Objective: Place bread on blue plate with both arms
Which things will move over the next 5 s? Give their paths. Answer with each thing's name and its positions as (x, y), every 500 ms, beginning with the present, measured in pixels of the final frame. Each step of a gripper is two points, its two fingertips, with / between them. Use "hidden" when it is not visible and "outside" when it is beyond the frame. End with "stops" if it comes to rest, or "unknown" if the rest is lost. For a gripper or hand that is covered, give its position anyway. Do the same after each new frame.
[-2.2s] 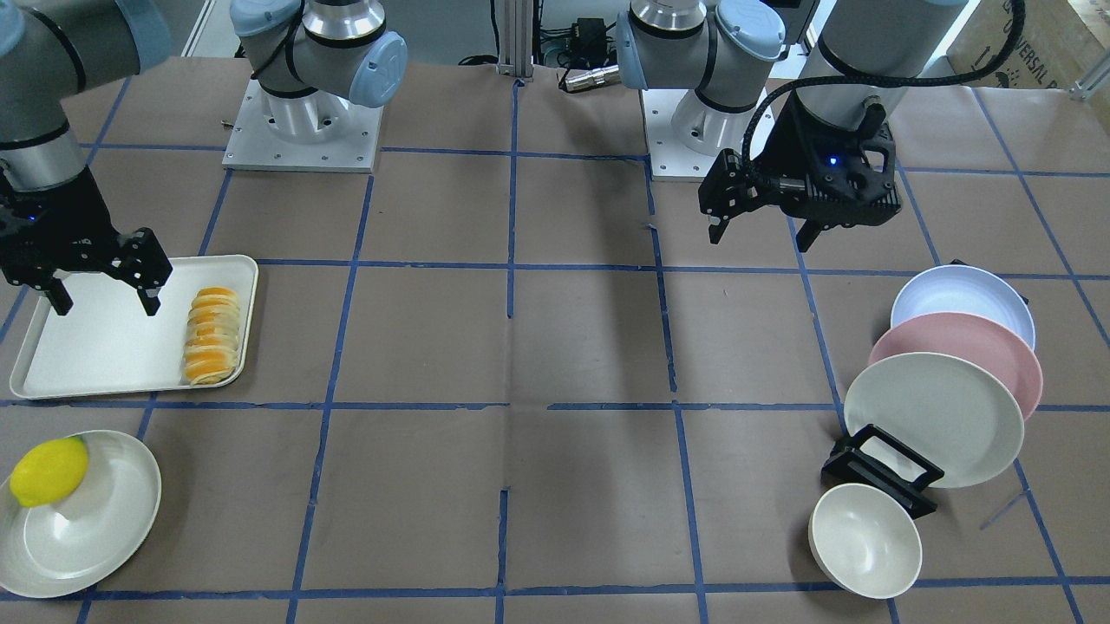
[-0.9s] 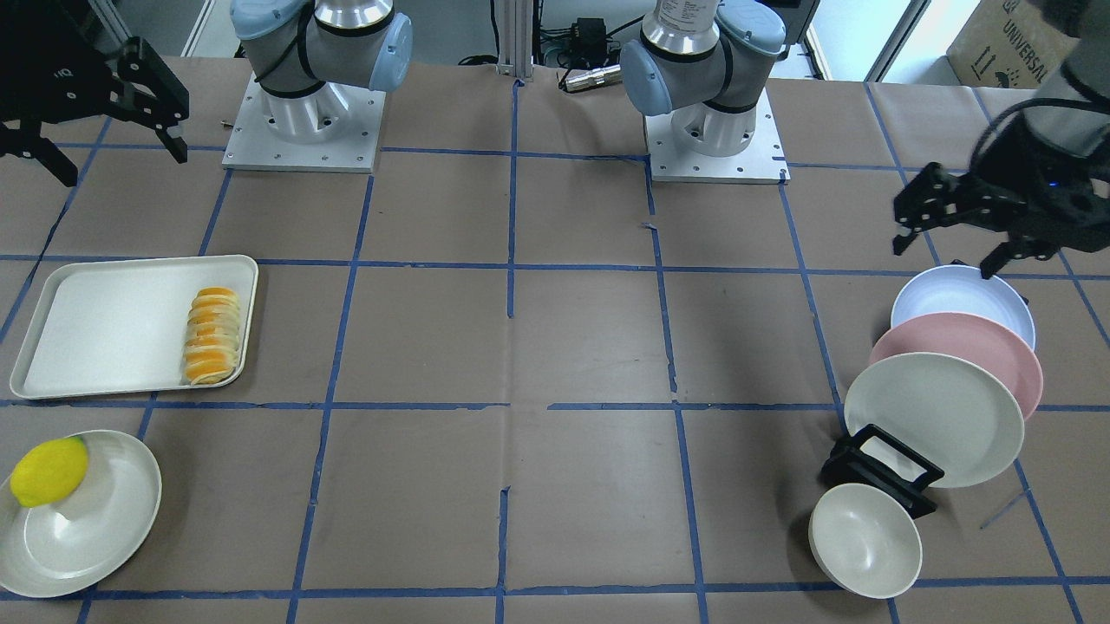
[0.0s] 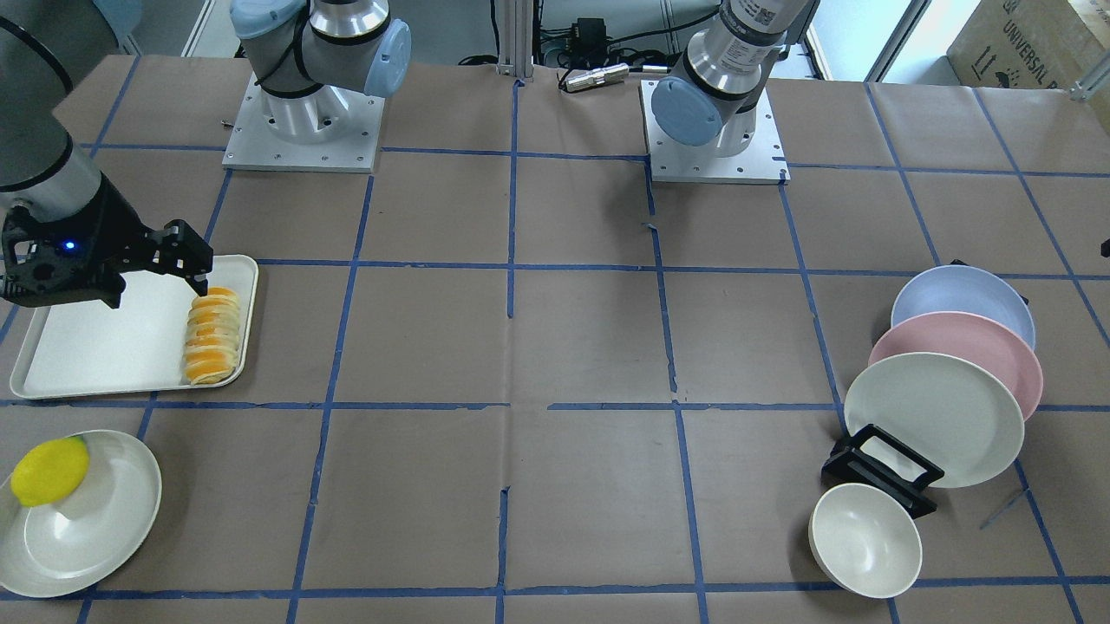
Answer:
sliced bread loaf: (212, 335) (212, 335) (212, 335) (212, 335) (212, 335) (210, 335) (209, 336) (207, 336) (184, 338) (142, 340) (140, 341)
blue plate: (963, 319) (963, 319) (963, 319) (969, 317) (976, 316) (979, 283) (980, 234) (981, 186) (882, 169) (690, 244) (533, 344)
robot's left gripper: outside/(1105, 254) outside/(1084, 317) (1055, 383)/(1008, 344) (1033, 403)/(990, 366) (1022, 396)/(993, 372) (1011, 380)/(1004, 375) (1032, 338)/(1029, 336) (1050, 233)/(1048, 231) (950, 191)/(947, 189) (760, 261)/(757, 261) (598, 352)/(595, 351)
robot's right gripper: (203, 291)/(122, 302) (224, 300)/(157, 304) (240, 303)/(179, 313) (238, 314)/(177, 325) (238, 325)/(179, 337) (241, 328)/(184, 339) (239, 327)/(188, 337) (219, 328)/(197, 332) (190, 330)/(183, 331) (145, 330)/(137, 332) (146, 330)/(136, 331)

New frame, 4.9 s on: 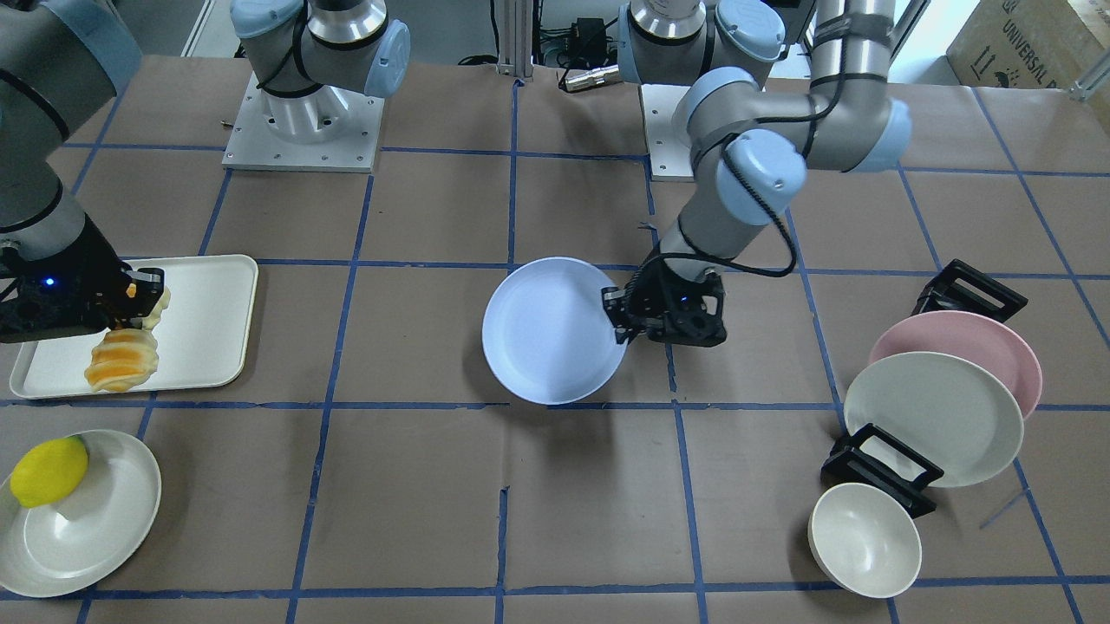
sliced bread loaf: (130, 343) (232, 330) (353, 317) (419, 333) (446, 355) (462, 376) (455, 372) stops
blue plate: (555, 331) (499, 366) (472, 386) stops
robot's left gripper: (625, 338)/(621, 337) (548, 387)/(543, 387) (649, 378)/(598, 377) (810, 283)/(741, 290) (888, 196)/(808, 205) (902, 170)/(820, 179) (902, 168)/(820, 177) (902, 169)/(820, 178) (893, 170)/(812, 178) (891, 167)/(809, 174) (883, 172)/(802, 179)
robot's right gripper: (138, 332)/(129, 333) (237, 317)/(228, 317) (359, 295)/(351, 295) (430, 301)/(424, 301) (468, 346)/(462, 346) (473, 359)/(467, 359) (491, 360)/(448, 358) (493, 364)/(426, 361) (410, 376)/(324, 379) (297, 385)/(191, 392) (271, 264)/(166, 269)

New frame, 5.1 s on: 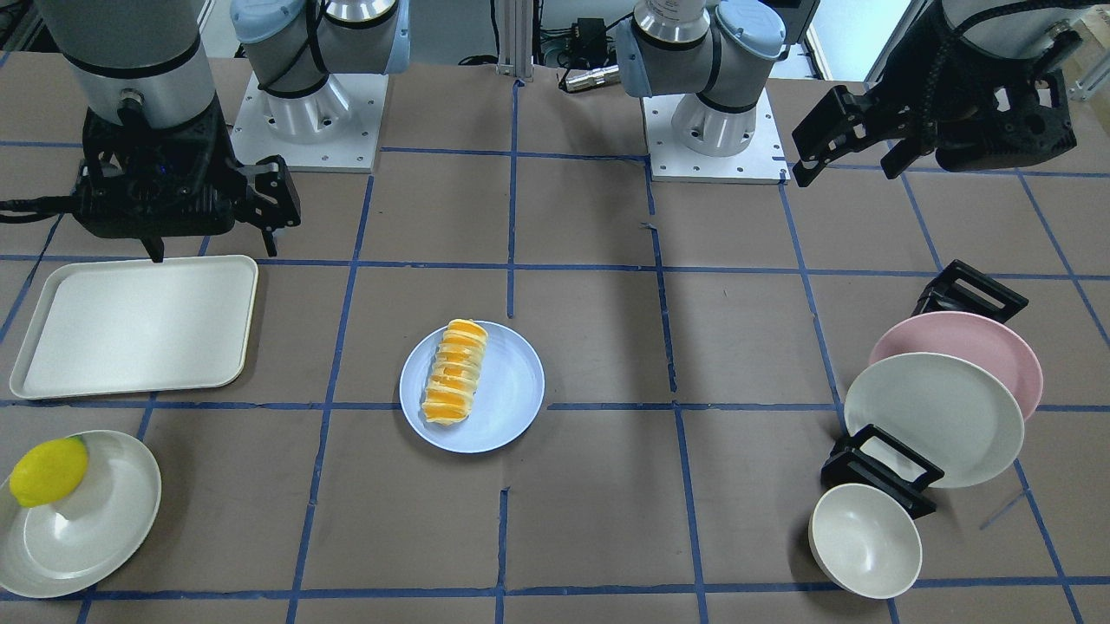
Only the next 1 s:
robot's right gripper: (271, 255)/(166, 260) (294, 200)/(199, 208) (301, 174)/(207, 180)

